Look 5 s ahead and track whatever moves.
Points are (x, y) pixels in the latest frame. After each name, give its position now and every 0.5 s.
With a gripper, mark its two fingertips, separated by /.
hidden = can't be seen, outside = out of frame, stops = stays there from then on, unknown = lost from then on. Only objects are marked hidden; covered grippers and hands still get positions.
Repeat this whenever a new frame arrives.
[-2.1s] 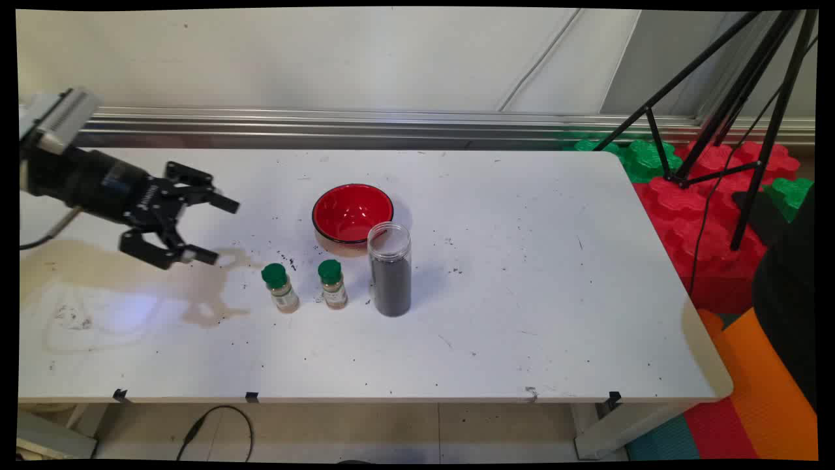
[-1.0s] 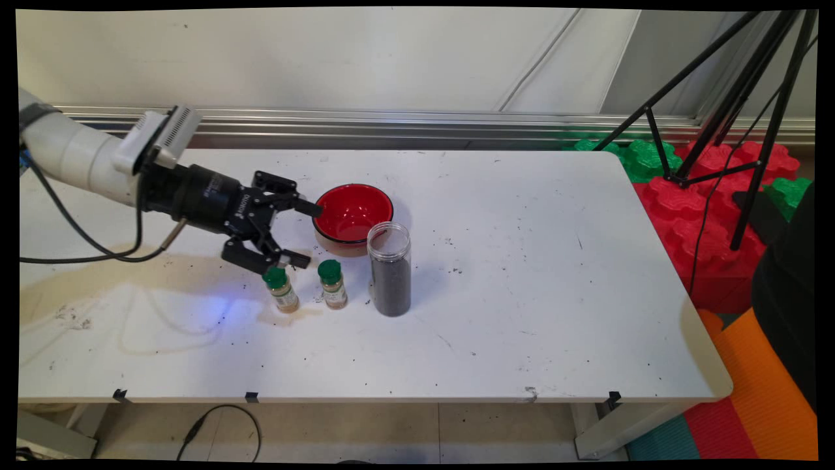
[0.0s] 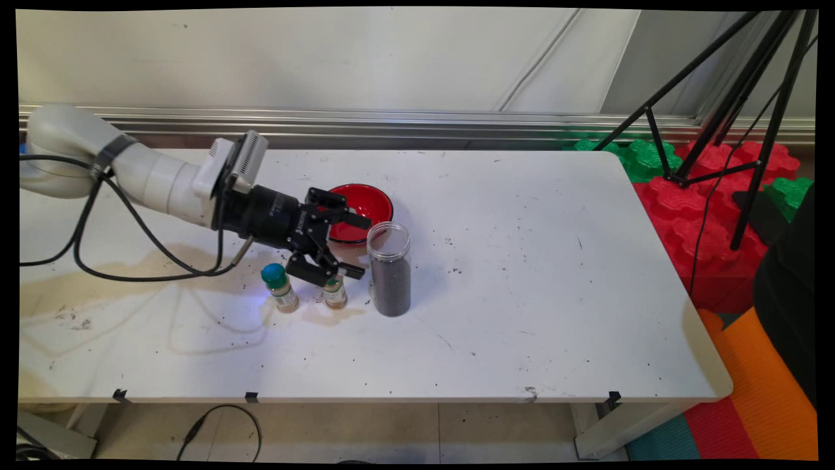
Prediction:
clear jar of dark granules: (390, 269) (390, 269) (390, 269) (390, 269) (391, 270) (392, 240) (393, 210) (391, 180) (380, 153) (371, 130) (366, 128)
black two-finger gripper: (370, 225)/(364, 274) (381, 231)/(377, 279) (390, 236)/(386, 282) (397, 243)/(394, 278) (399, 245)/(397, 278) (398, 214)/(397, 248) (396, 182)/(398, 218) (392, 152)/(395, 189) (382, 127)/(385, 161) (374, 107)/(376, 139) (371, 107)/(372, 139)

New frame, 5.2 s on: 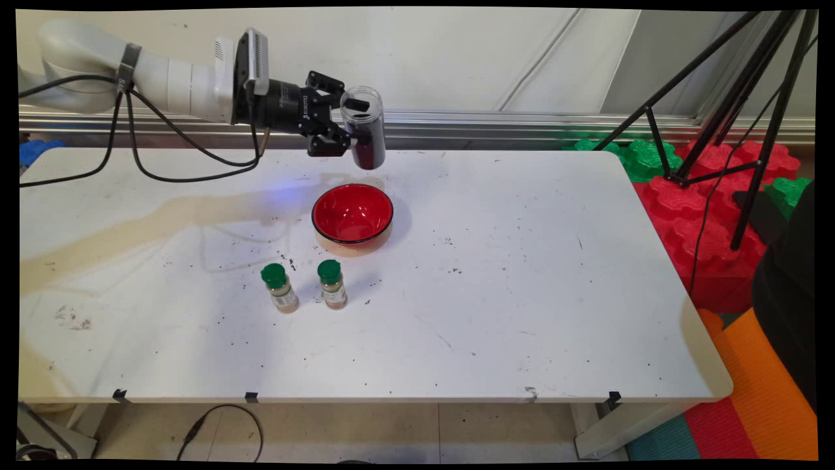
clear jar of dark granules: (364, 127) (362, 130) (360, 132) (356, 136) (352, 142) (347, 149) (343, 150) (341, 150) (340, 148) (338, 145) (337, 141)
black two-finger gripper: (369, 107)/(370, 140) (368, 109)/(369, 143) (365, 114)/(366, 147) (362, 120)/(362, 154) (360, 126)/(358, 159) (358, 132)/(353, 165) (354, 137)/(348, 167) (351, 141)/(345, 168) (350, 142)/(343, 167) (348, 141)/(341, 162) (346, 140)/(340, 157)

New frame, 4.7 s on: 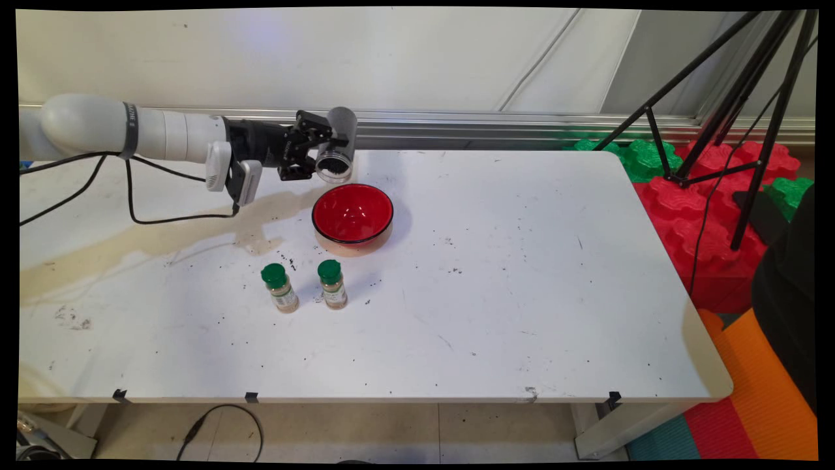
black two-finger gripper: (347, 141)/(341, 161) (346, 140)/(340, 156) (346, 139)/(339, 152) (347, 138)/(341, 149) (349, 137)/(343, 144) (350, 136)/(346, 141) (353, 135)/(349, 138) stops

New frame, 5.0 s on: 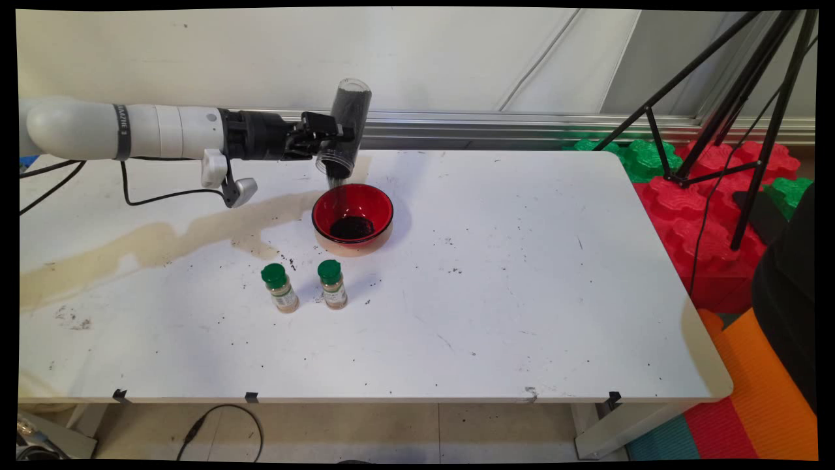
clear jar of dark granules: (344, 129) (343, 129) (343, 129) (342, 130) (340, 134) (338, 138) (335, 140) (330, 137) (327, 130) (330, 126) (340, 126)
black two-finger gripper: (354, 134)/(351, 136) (352, 134)/(351, 136) (352, 134)/(350, 136) (351, 136)/(347, 139) (350, 137)/(344, 146) (348, 135)/(342, 155) (347, 128)/(339, 158) (345, 119)/(338, 156) (341, 112)/(336, 149) (341, 108)/(337, 144) (348, 106)/(344, 142)

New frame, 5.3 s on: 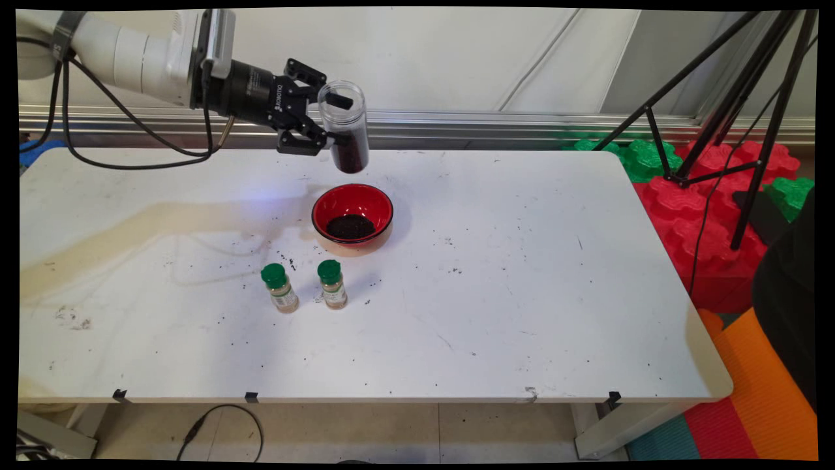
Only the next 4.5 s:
clear jar of dark granules: (346, 127) (360, 136) (378, 148) (400, 171) (405, 194) (403, 214) (399, 231) (396, 245) (394, 254) (393, 259)
black two-finger gripper: (351, 104)/(348, 141) (366, 109)/(365, 146) (385, 121)/(384, 161) (405, 143)/(406, 184) (412, 167)/(413, 206) (410, 189)/(409, 226) (406, 208)/(405, 244) (403, 222)/(401, 255) (401, 232)/(399, 263) (401, 236)/(398, 266)

